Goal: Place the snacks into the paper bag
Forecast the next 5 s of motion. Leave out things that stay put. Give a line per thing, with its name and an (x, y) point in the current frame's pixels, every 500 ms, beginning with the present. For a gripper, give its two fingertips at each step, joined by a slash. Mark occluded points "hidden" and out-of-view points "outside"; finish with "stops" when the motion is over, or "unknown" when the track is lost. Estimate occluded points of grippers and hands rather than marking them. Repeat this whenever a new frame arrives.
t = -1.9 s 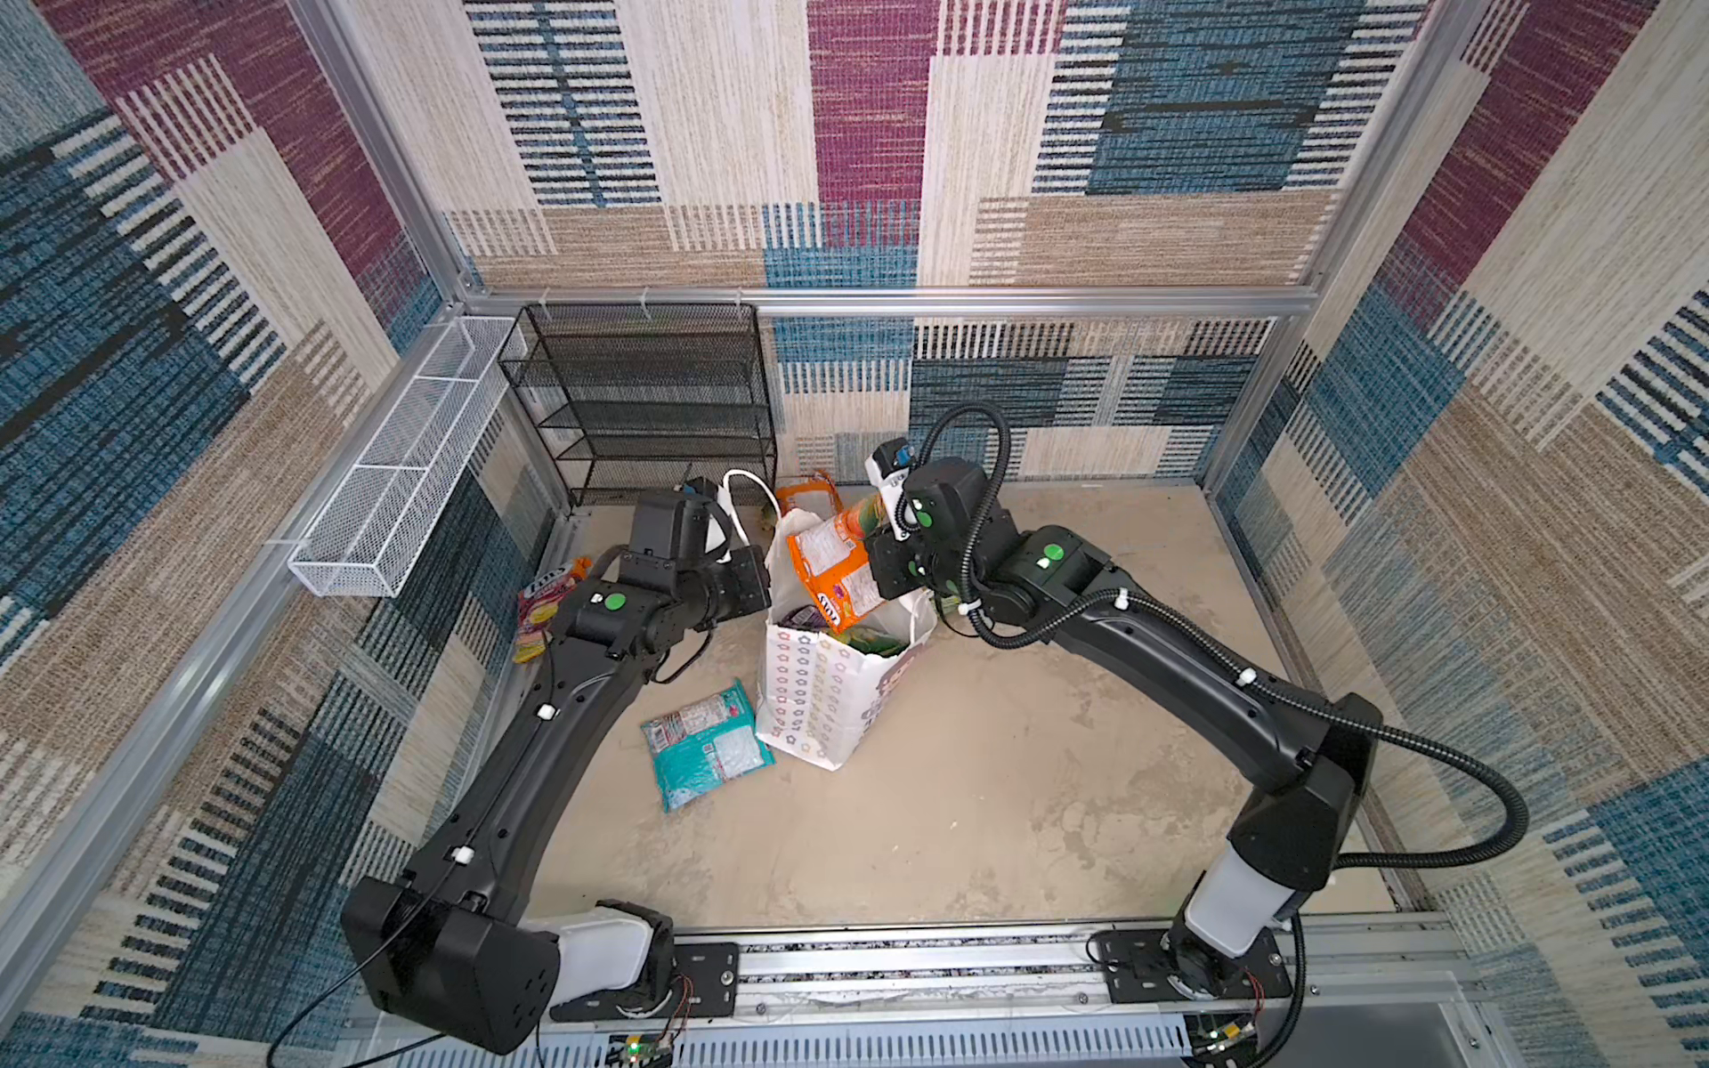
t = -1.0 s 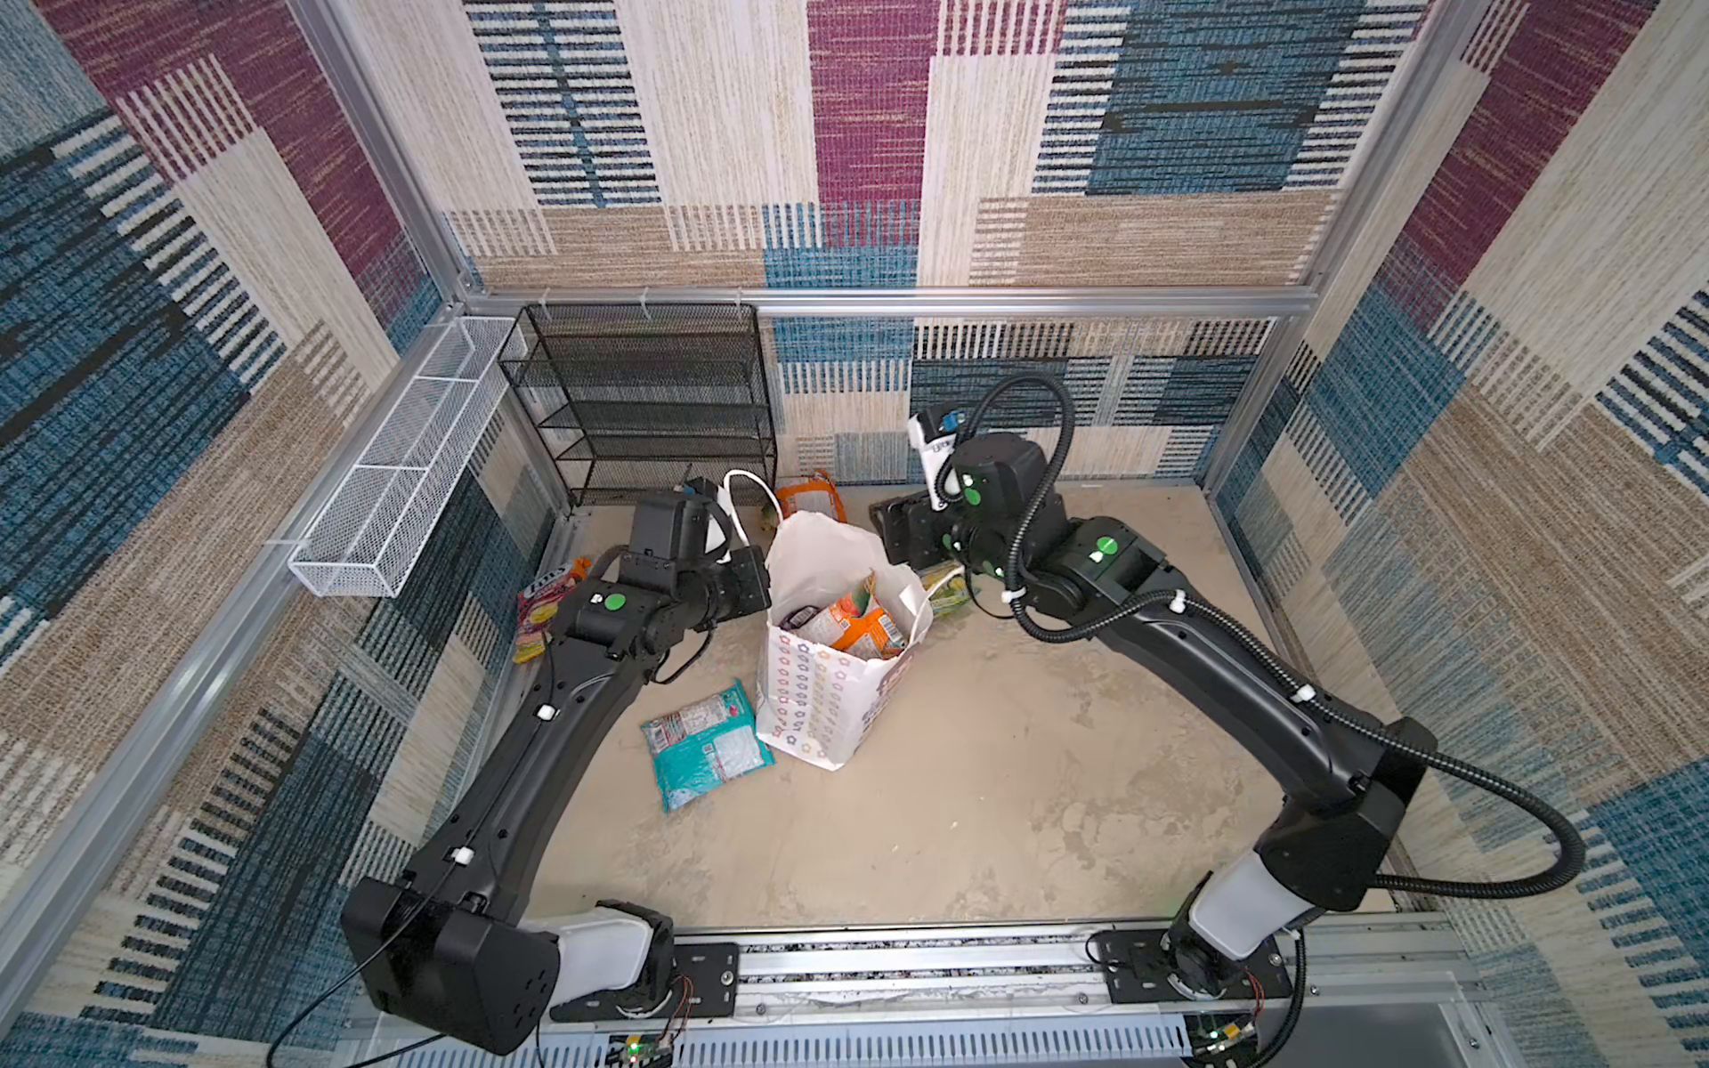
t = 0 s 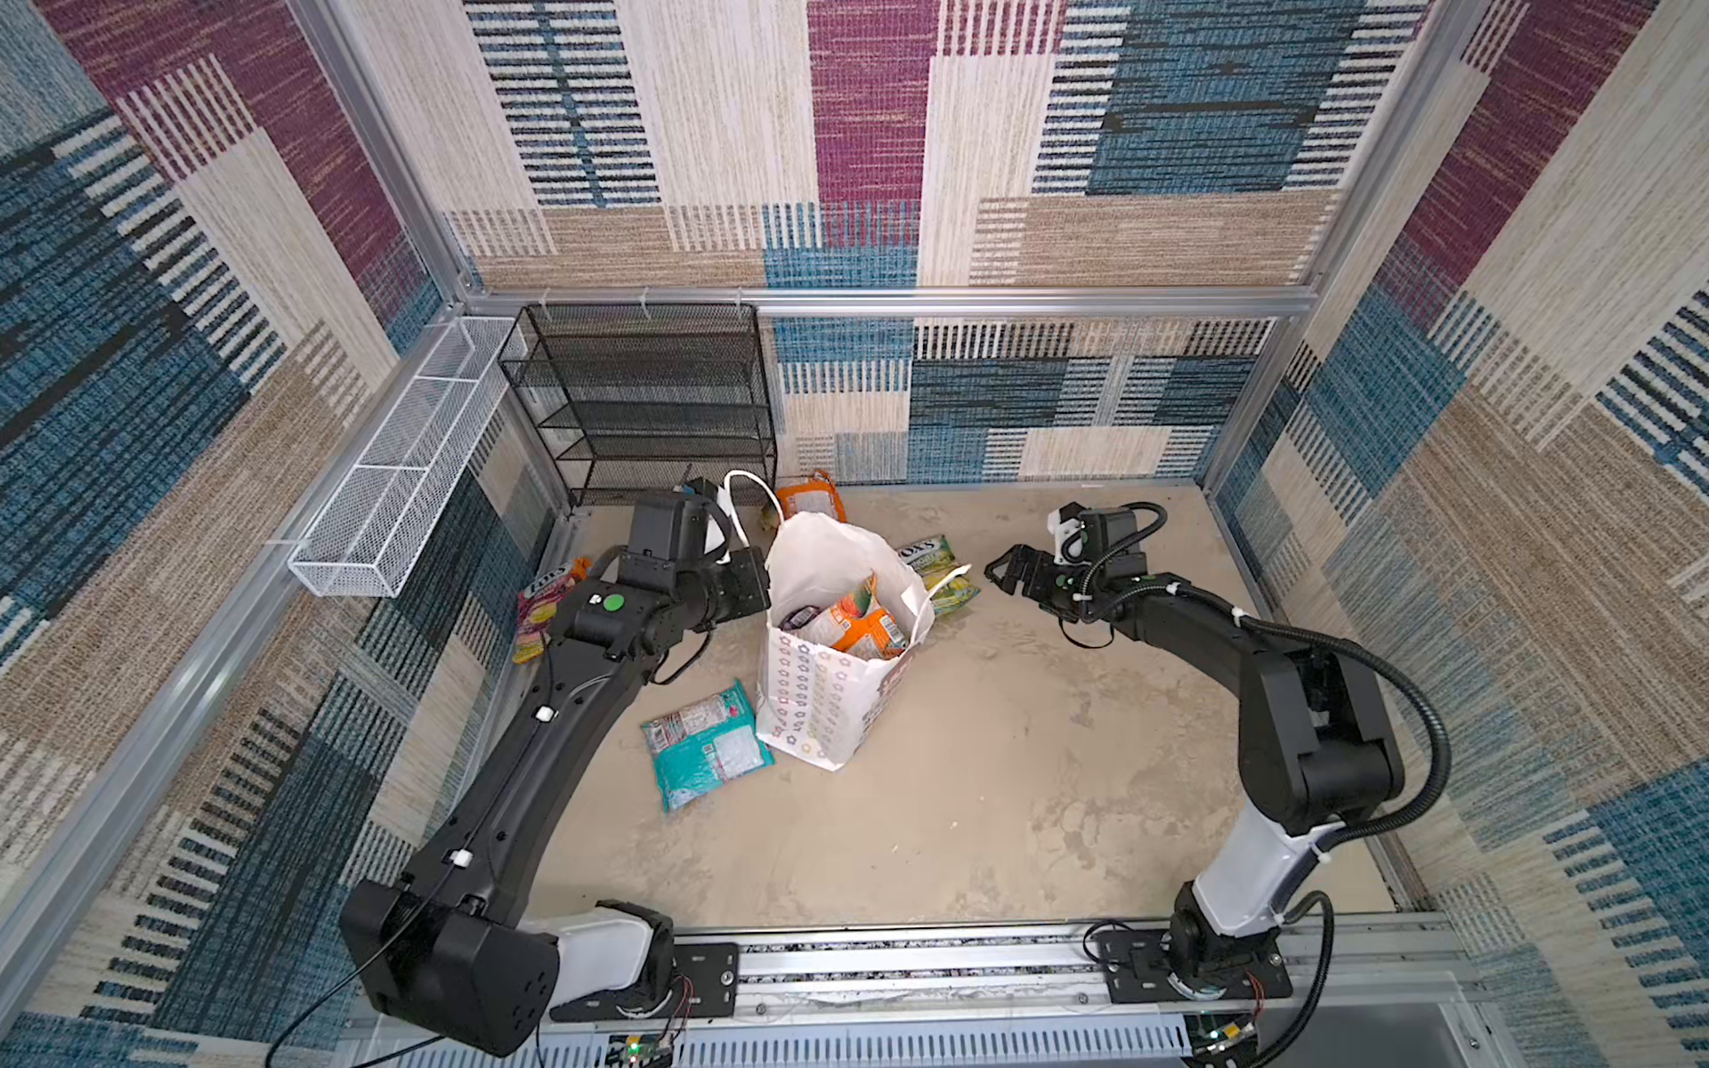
green and yellow snack packet: (932, 579) (929, 579) (925, 579) (932, 582) (958, 536) (956, 446) (865, 494) (857, 563) (849, 577) (838, 630) (830, 630)
robot's right gripper: (989, 569)/(1032, 590) (966, 588)/(993, 606) (959, 587)/(973, 597) (968, 604)/(969, 604) (987, 549)/(987, 550) (974, 460)/(974, 460) (884, 508)/(885, 507) (868, 567)/(869, 566) (857, 578)/(858, 578) (831, 599)/(848, 592) (857, 546)/(913, 527)

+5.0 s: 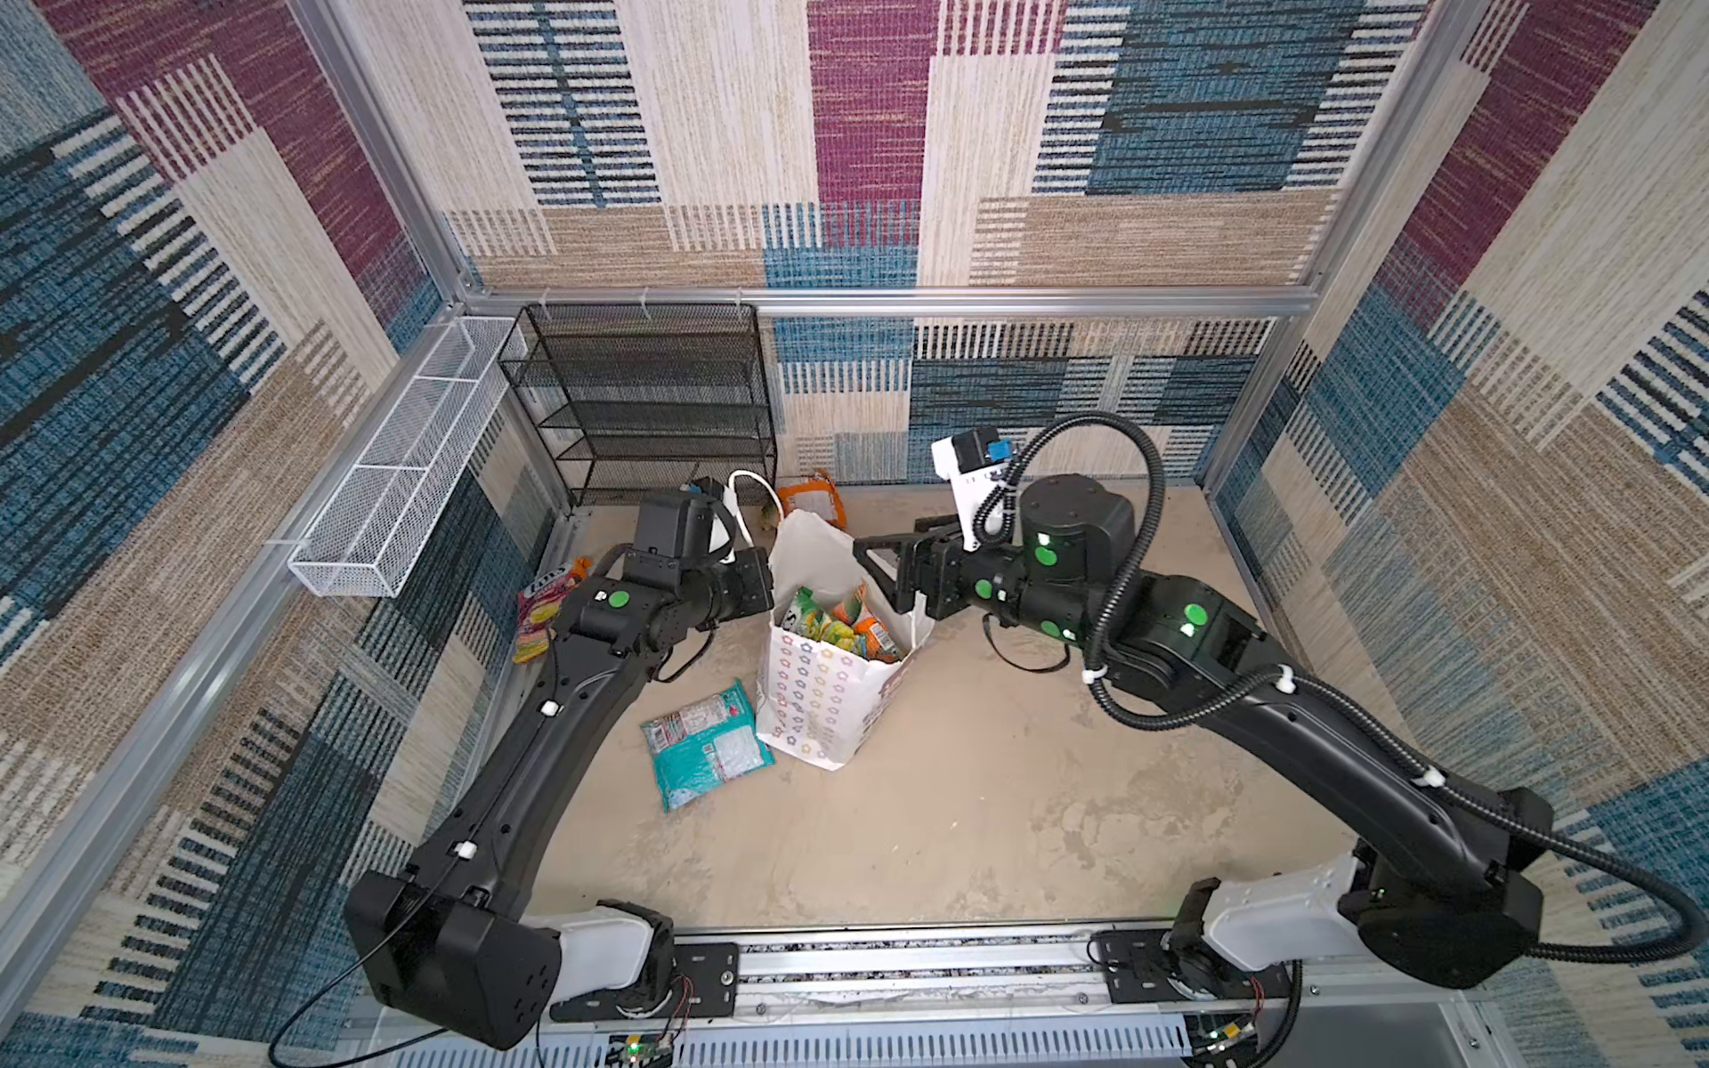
white patterned paper bag: (836, 646) (836, 646) (849, 639) (914, 600) (942, 625) (936, 645) (929, 654) stops
orange and white candy packet: (860, 638) (860, 638) (870, 628) (922, 576) (955, 604) (947, 626) (943, 633) stops
green and yellow snack packet: (830, 630) (830, 630) (842, 620) (899, 571) (932, 599) (926, 624) (911, 633) stops
robot's left gripper: (769, 579)/(771, 578) (770, 579)/(772, 579) (771, 579)/(773, 579) (842, 549)/(844, 548) (909, 569)/(911, 569) (877, 600)/(879, 600) (834, 594)/(904, 582) (756, 592)/(833, 581) (666, 740)/(733, 699) (653, 798)/(704, 742) (670, 773)/(700, 738)
robot's right gripper: (856, 546)/(913, 527) (884, 600)/(942, 592) (889, 558)/(898, 557) (936, 442)/(939, 442) (972, 504)/(973, 503) (990, 525)/(991, 525) (991, 518)/(992, 517) (987, 506)/(988, 506) stops

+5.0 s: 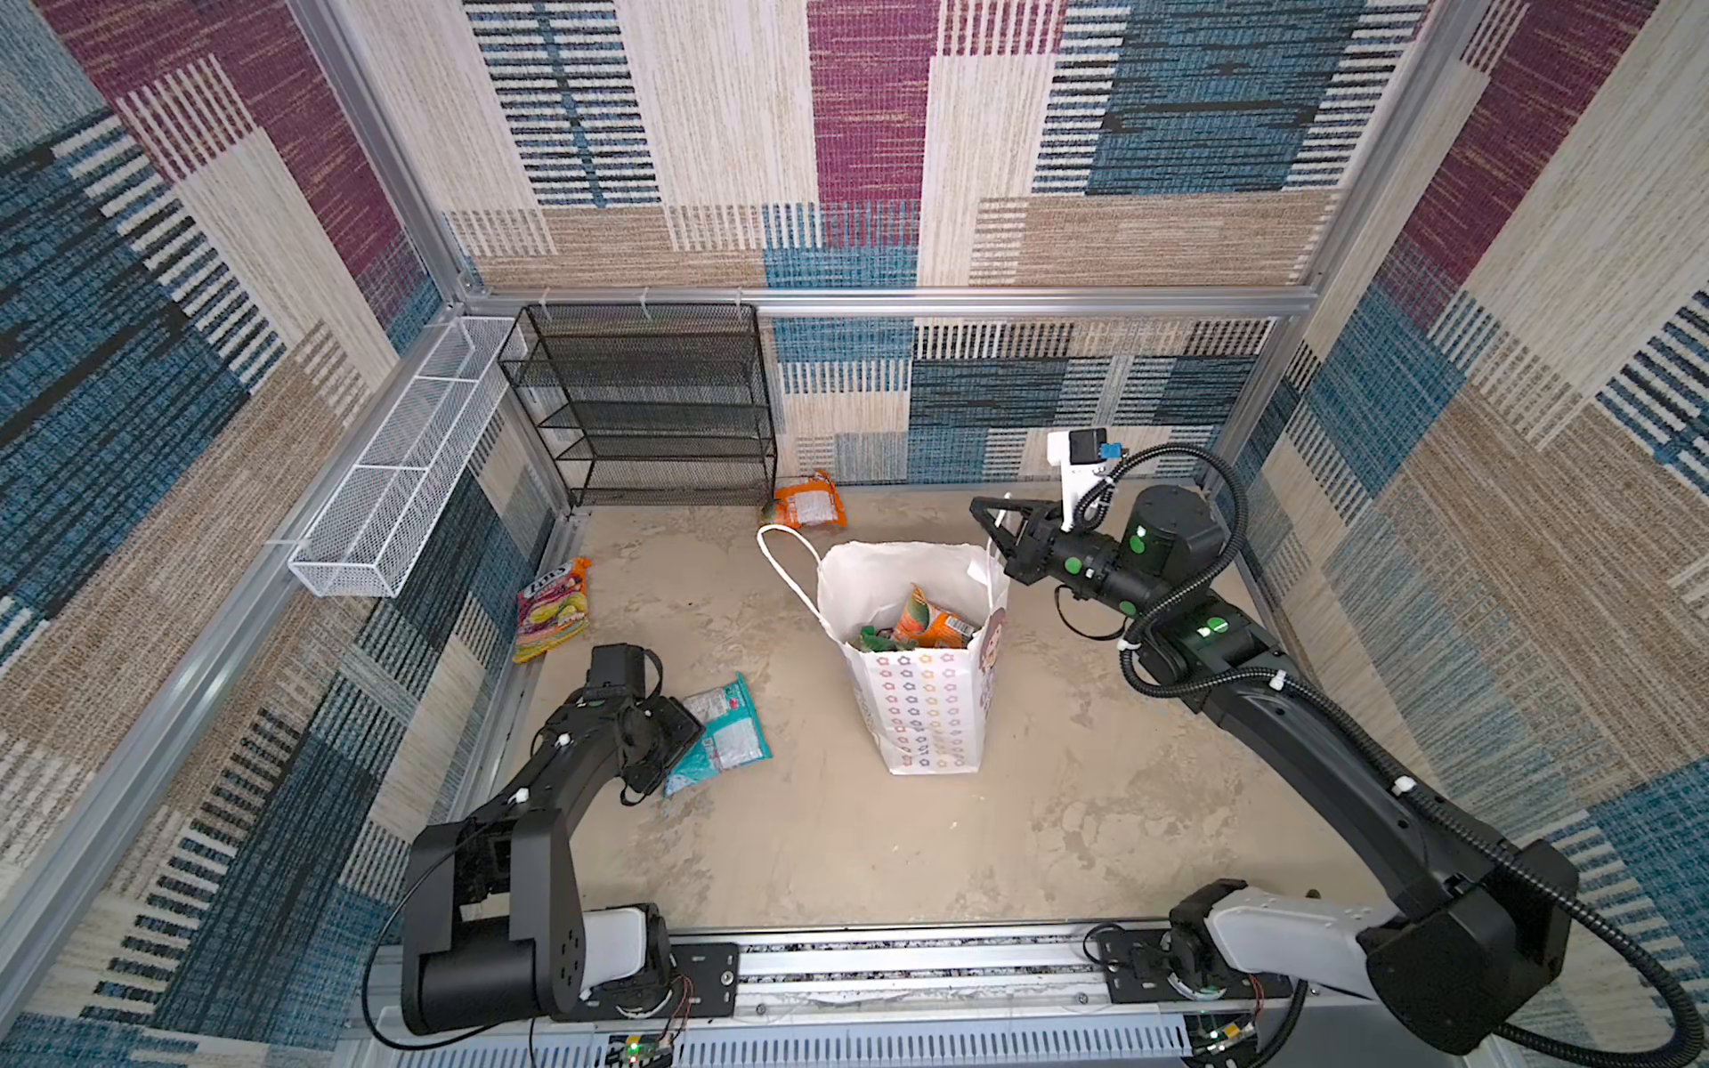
teal snack packet: (708, 734) (710, 725) (702, 686) (673, 566) (798, 526) (932, 545) (932, 585) (956, 617) (963, 633) stops
robot's left gripper: (670, 773)/(700, 738) (685, 753)/(697, 738) (676, 705)/(682, 697) (646, 597)/(652, 590) (761, 545)/(768, 540) (889, 545)/(899, 543) (893, 583)/(904, 584) (917, 623)/(928, 623) (941, 639)/(951, 639) (922, 616)/(972, 619) (849, 589)/(929, 598)
robot's right gripper: (974, 503)/(975, 503) (973, 504)/(974, 504) (974, 504)/(975, 504) (977, 504)/(978, 504) (1001, 509)/(1002, 509) (1014, 509)/(1017, 509) (1014, 508)/(1017, 508) (1010, 508)/(1013, 507) (1019, 534)/(1021, 533) (1032, 555)/(1034, 555) (1030, 556)/(1033, 555)

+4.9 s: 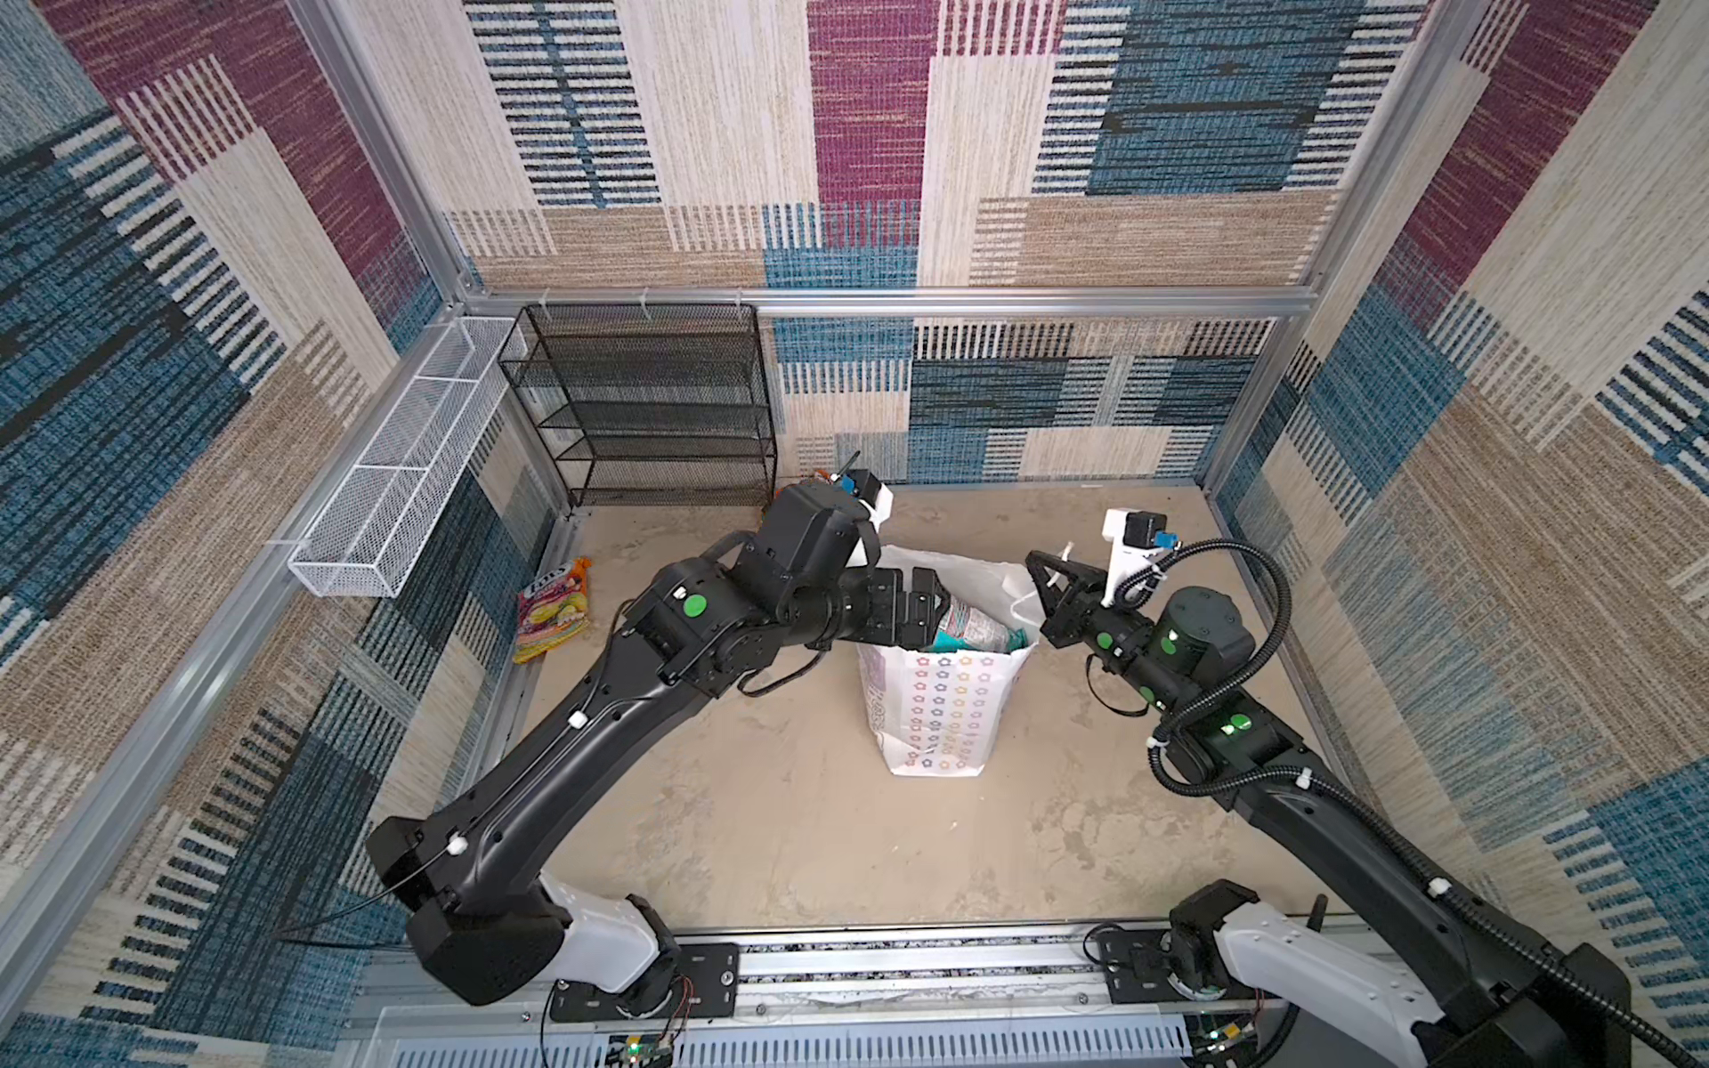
orange snack packet with white label: (809, 502) (809, 502) (809, 502) (809, 502) (809, 499) (809, 493) (798, 500) (779, 515) (773, 543) (765, 564) (738, 563)
robot's left gripper: (869, 593)/(948, 601) (723, 625)/(803, 616) (726, 660)/(787, 630) (792, 607)/(842, 583) (815, 553)/(841, 523) (823, 525)/(842, 494) (826, 518)/(830, 507) (809, 525)/(809, 523) (796, 570)/(797, 569) (781, 570)/(781, 569) (744, 573)/(746, 572)

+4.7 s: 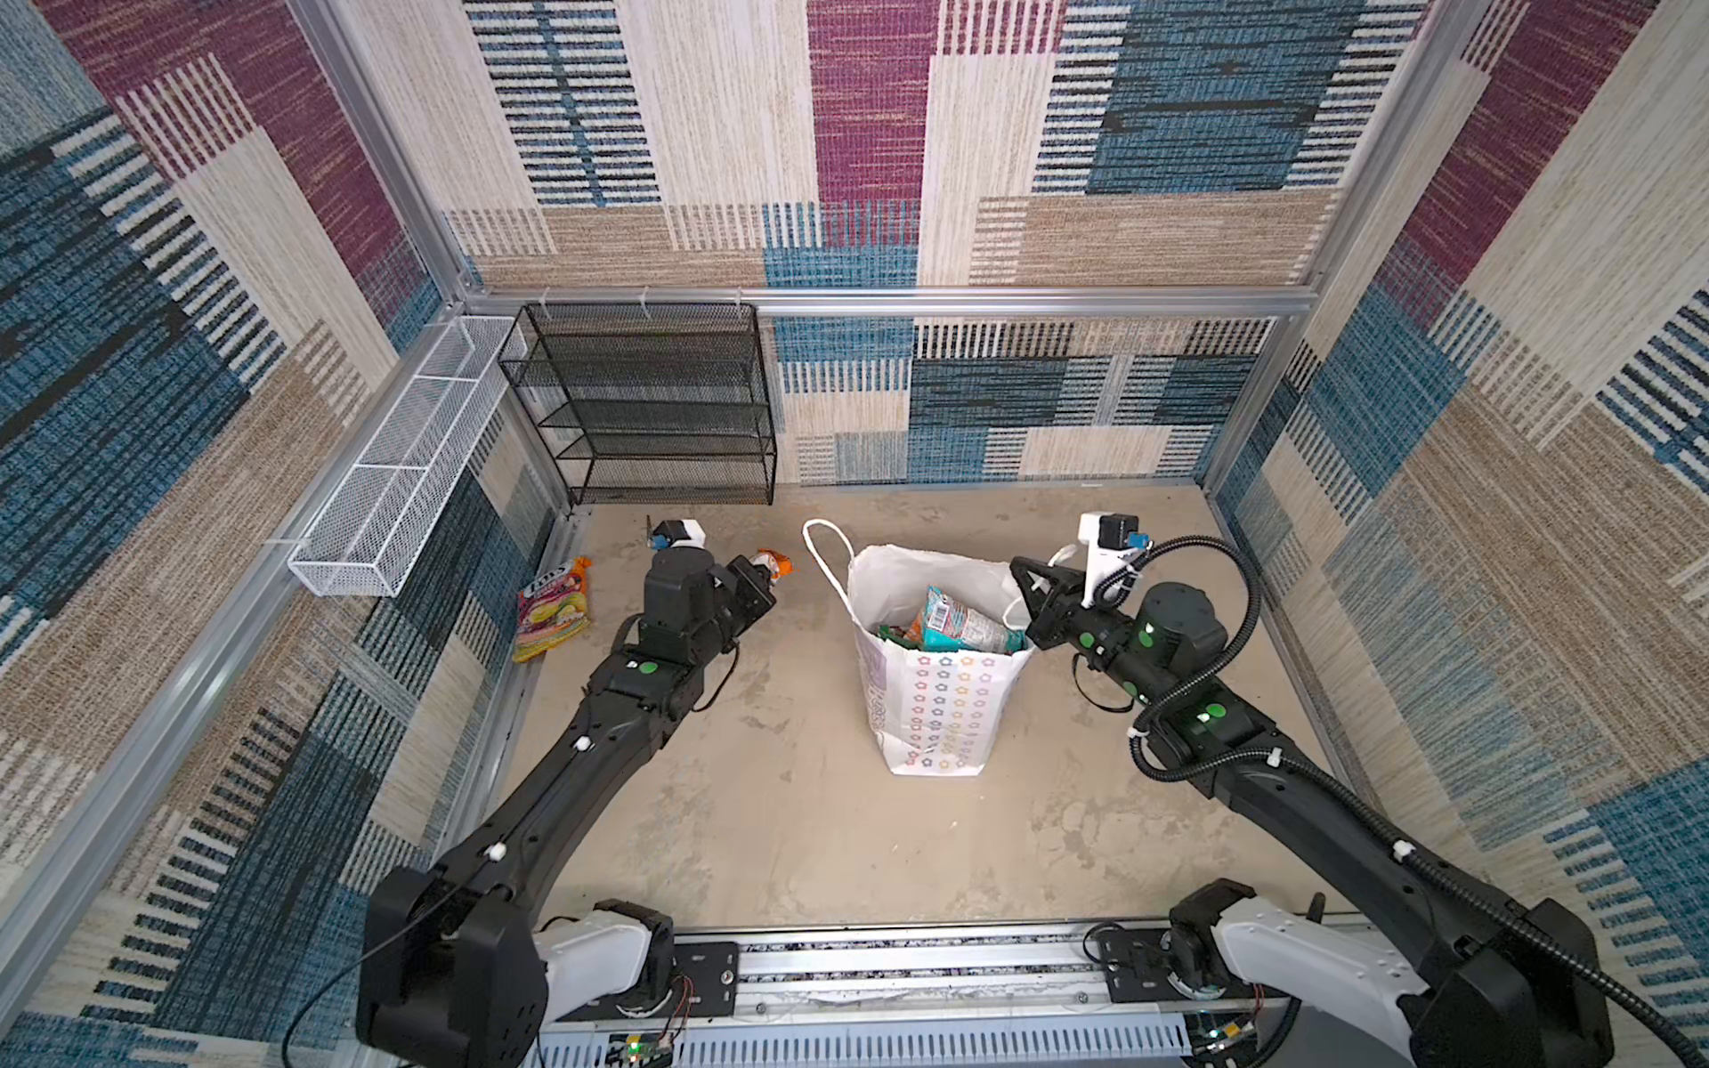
orange snack packet with white label: (758, 569) (725, 560) (761, 500) (904, 522) (980, 579) (974, 598) (967, 614) (961, 627) (961, 625) (946, 623) (946, 625)
robot's left gripper: (766, 571)/(767, 570) (724, 566)/(726, 566) (739, 495)/(741, 494) (913, 514)/(916, 514) (982, 567)/(984, 568) (997, 598)/(999, 598) (983, 600)/(985, 601) (976, 634)/(978, 635) (977, 623)/(985, 625) (969, 583)/(986, 586) (971, 599)/(980, 601)

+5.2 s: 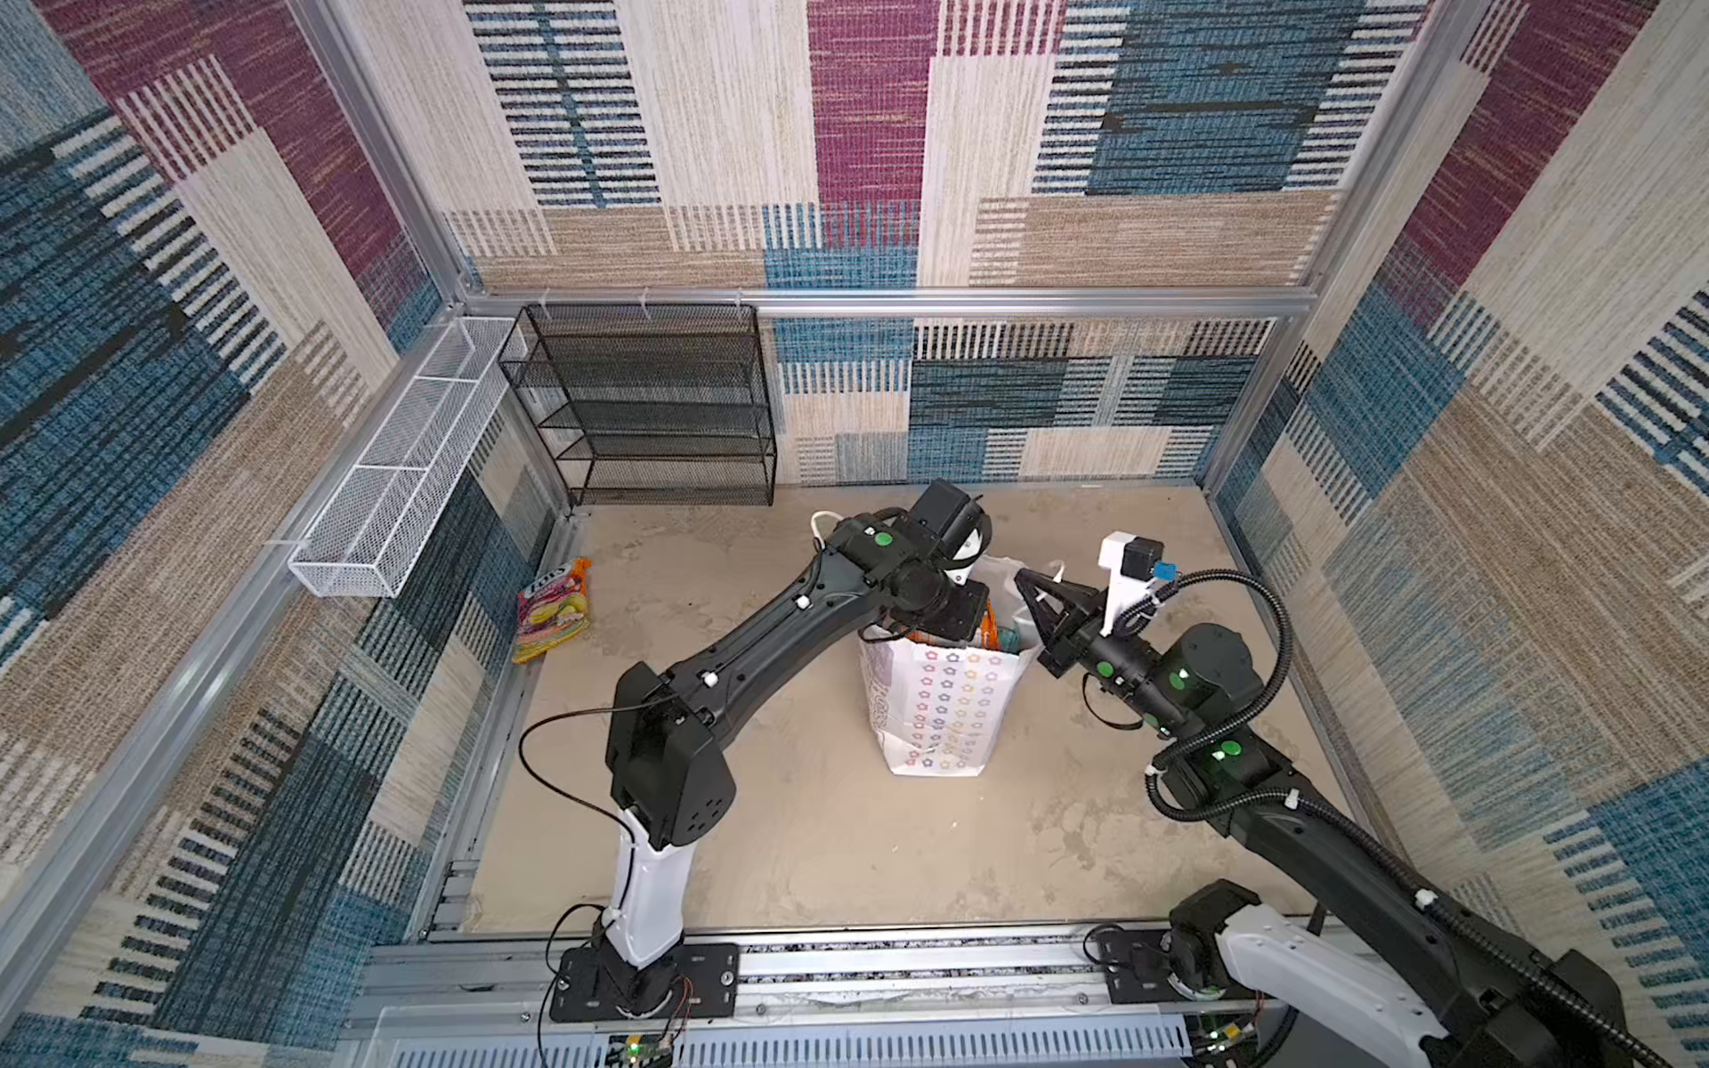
robot's left gripper: (966, 624)/(974, 626) (967, 620)/(977, 623) (941, 573)/(963, 580) (830, 570)/(880, 580) (662, 609)/(742, 587) (621, 655)/(687, 616) (588, 629)/(649, 603) (570, 642)/(621, 627) (564, 632)/(601, 622) stops

